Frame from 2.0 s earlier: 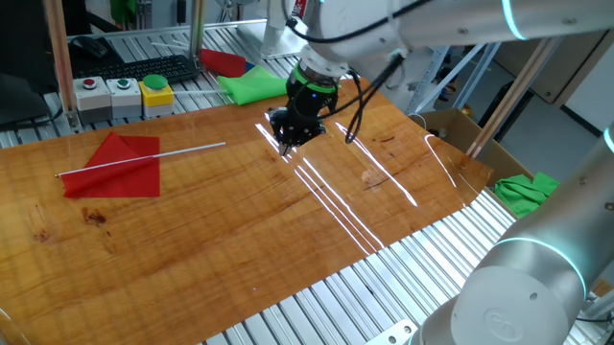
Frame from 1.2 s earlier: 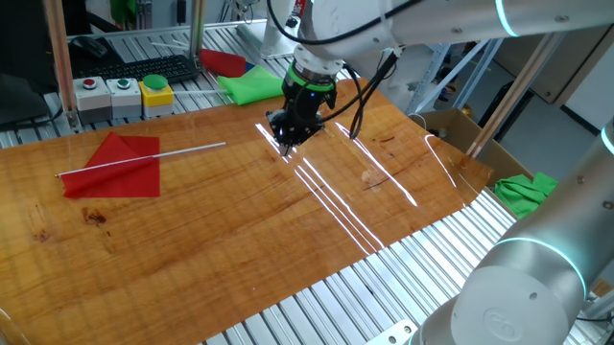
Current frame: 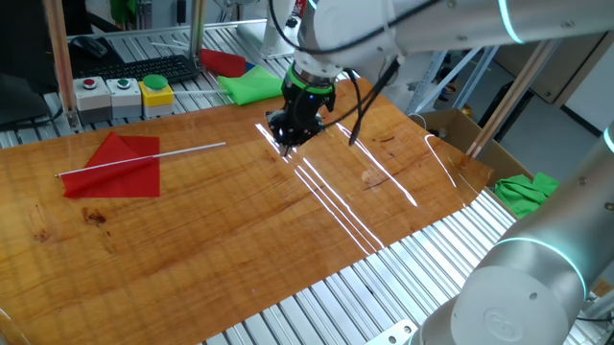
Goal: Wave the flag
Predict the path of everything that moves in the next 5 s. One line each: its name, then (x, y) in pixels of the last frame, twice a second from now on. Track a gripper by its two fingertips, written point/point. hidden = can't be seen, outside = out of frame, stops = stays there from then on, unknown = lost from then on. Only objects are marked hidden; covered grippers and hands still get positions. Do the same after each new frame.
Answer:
gripper: (282, 154)/(282, 154) (280, 153)/(280, 153) (259, 144)/(259, 144) (261, 145)/(261, 145) (296, 164)/(296, 164) (317, 177)/(317, 177) (287, 171)/(287, 171) (263, 156)/(263, 156) stops

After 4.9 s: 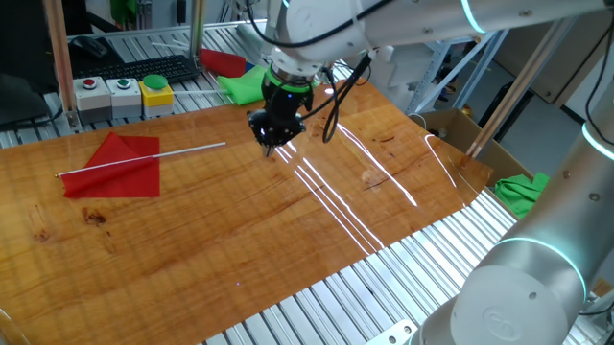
gripper: (265, 155)/(265, 155) (254, 157)/(254, 157) (227, 151)/(227, 151) (207, 140)/(207, 140) (209, 139)/(209, 139) (208, 138)/(208, 138) (209, 139)/(209, 139) (206, 140)/(206, 140) (200, 142)/(200, 142) (199, 145)/(199, 145) (194, 145)/(196, 147)

